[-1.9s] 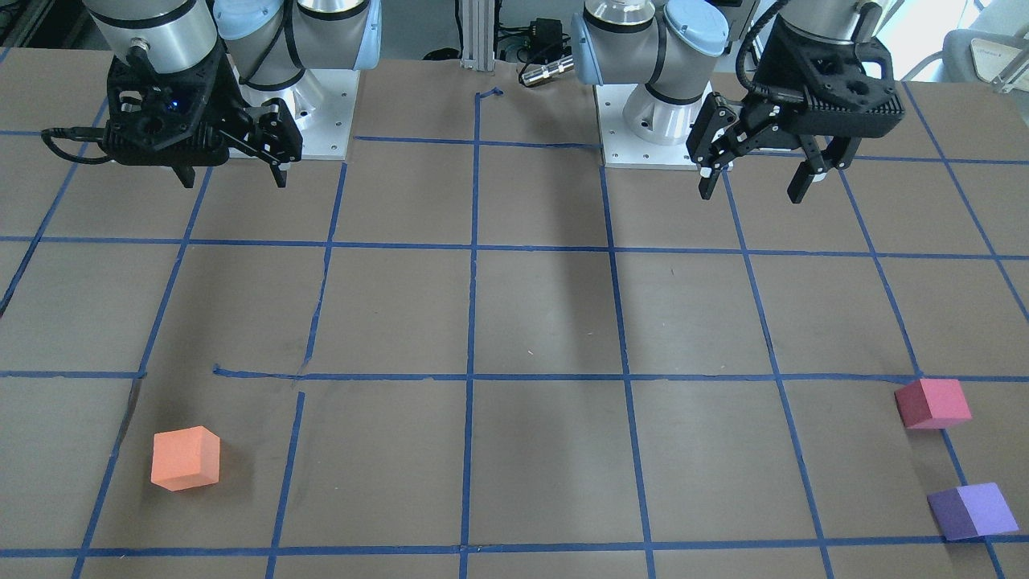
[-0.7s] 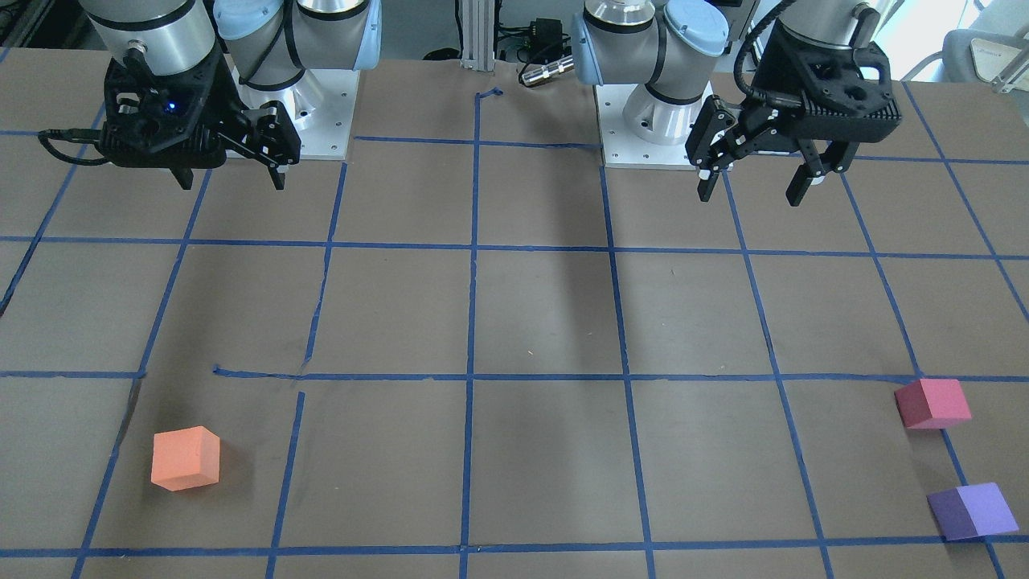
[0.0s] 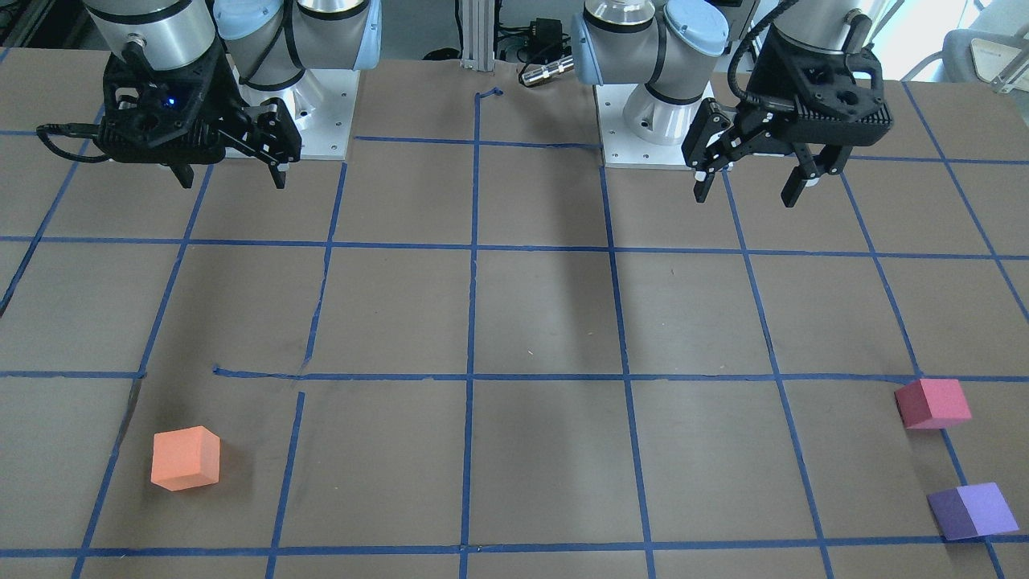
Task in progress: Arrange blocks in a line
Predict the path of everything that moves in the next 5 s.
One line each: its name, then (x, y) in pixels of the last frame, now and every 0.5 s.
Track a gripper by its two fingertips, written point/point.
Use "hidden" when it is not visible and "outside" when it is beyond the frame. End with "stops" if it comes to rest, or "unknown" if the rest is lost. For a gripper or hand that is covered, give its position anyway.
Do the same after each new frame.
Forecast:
robot's right gripper: (278, 182)/(193, 181) (279, 184)/(194, 184) (277, 198)/(192, 197) (271, 227)/(184, 227) (247, 286)/(162, 286) (186, 359)/(104, 360) (189, 413)/(112, 416) (192, 443)/(119, 447) (193, 454)/(120, 460) (205, 455)/(134, 464) (213, 455)/(144, 468)

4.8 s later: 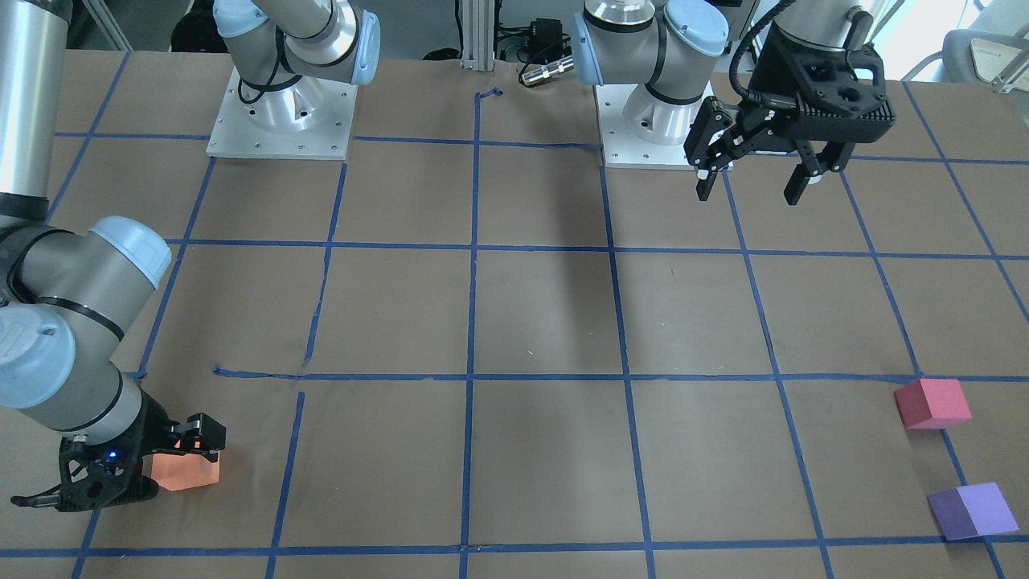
orange block: (185, 458) (208, 456) (231, 453) (253, 450) hidden hidden hidden (495, 437) stops
robot's left gripper: (784, 201)/(704, 198) (785, 201)/(705, 197) (785, 200)/(705, 197) (784, 203)/(704, 199) (783, 203)/(704, 200) (784, 202)/(705, 199) (785, 202)/(706, 198) (786, 201)/(706, 198) (786, 202)/(707, 199) (786, 201)/(706, 198) (782, 222)/(704, 220)
robot's right gripper: (211, 455)/(141, 467) (216, 455)/(148, 469) (202, 461)/(159, 469) (273, 451)/(229, 453) (395, 436)/(354, 433) (491, 439)/(451, 438) (513, 437)/(475, 438) (526, 432)/(465, 432) (490, 388)/(421, 386) (369, 339)/(288, 337) (297, 308)/(209, 304)

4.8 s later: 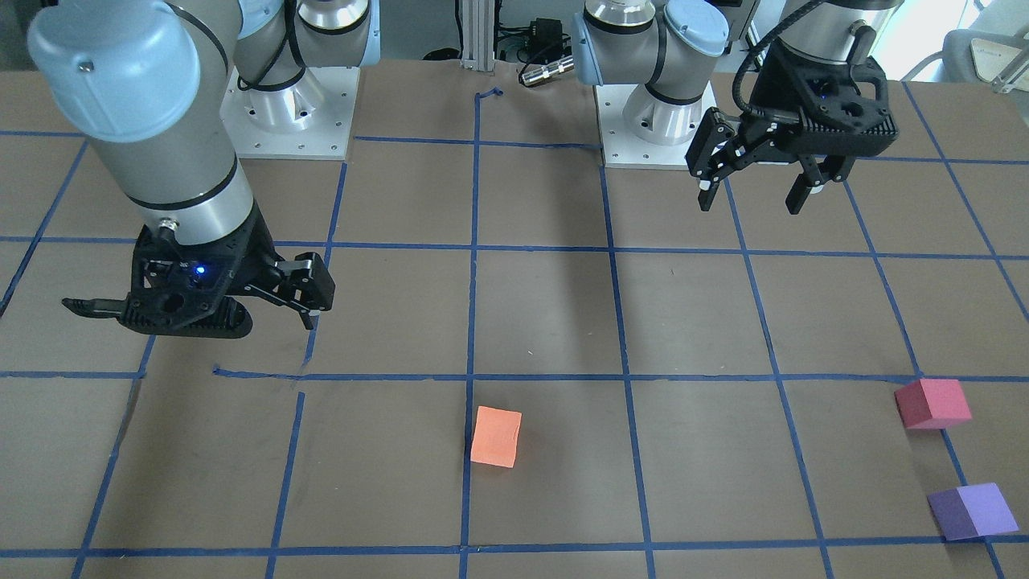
orange block: (495, 437) (495, 437) (495, 437) (495, 437) (495, 437) (495, 437) (495, 437) (501, 439) (553, 452) (711, 441) (863, 429)
robot's left gripper: (786, 209)/(706, 206) (762, 277)/(684, 273) (668, 372)/(593, 363) (581, 426)/(513, 412) (544, 436)/(481, 422) (528, 438)/(467, 425) (521, 440)/(463, 427) (514, 439)/(473, 432) (569, 449)/(532, 448) (722, 448)/(685, 456) (862, 419)/(825, 427)
robot's right gripper: (311, 321)/(225, 317) (287, 272)/(197, 267) (288, 241)/(201, 236) (282, 236)/(193, 232) (276, 232)/(186, 230) stops

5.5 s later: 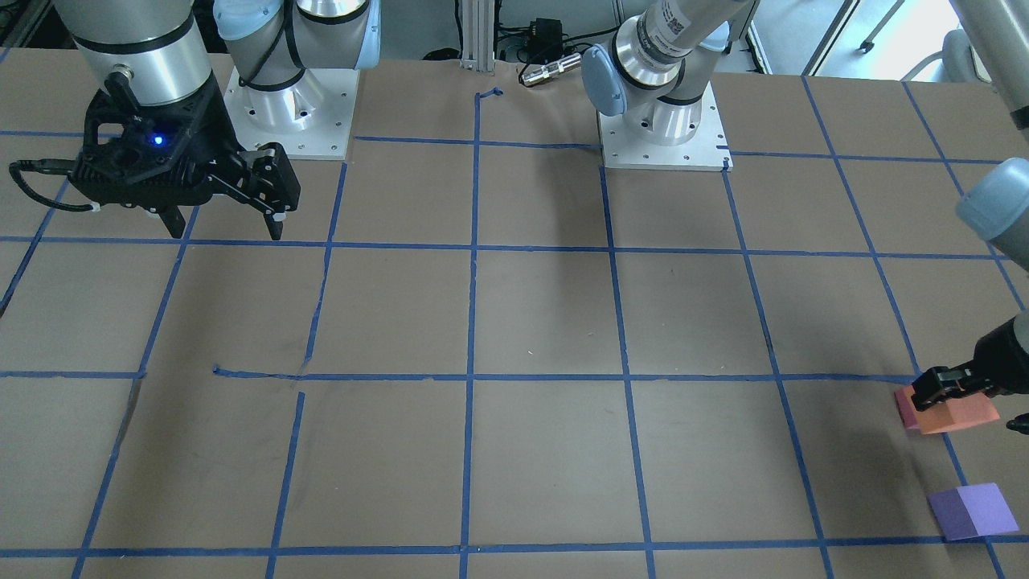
orange block: (955, 405) (973, 423) (990, 439) (981, 445) (973, 451) (965, 457) (960, 460) stops
robot's left gripper: (953, 401)/(917, 405) (991, 422)/(956, 426) (989, 434)/(956, 437) (982, 440)/(949, 444) (975, 446)/(942, 448) (966, 453)/(934, 455) (955, 457)/(922, 457) (953, 459)/(920, 458) (956, 461)/(922, 460) (958, 465)/(924, 463) (976, 459)/(919, 454)

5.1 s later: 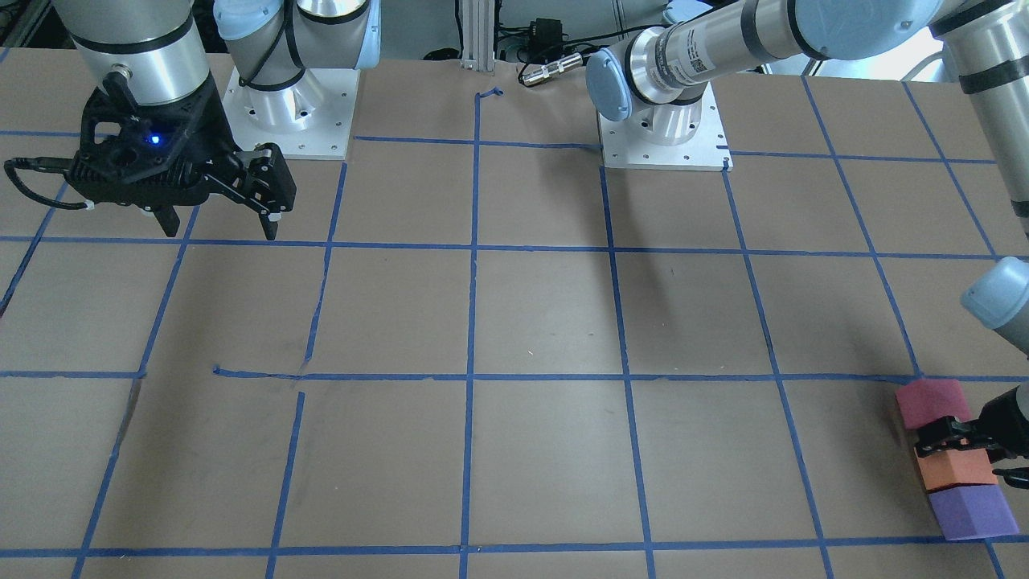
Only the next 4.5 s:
robot's left gripper: (979, 456)/(921, 450) outside/(972, 390) outside/(984, 254) (977, 209)/(909, 210) (859, 199)/(791, 211) (753, 200)/(682, 216) (717, 191)/(644, 206) (703, 201)/(625, 204) (697, 222)/(619, 214) (701, 220)/(623, 213)

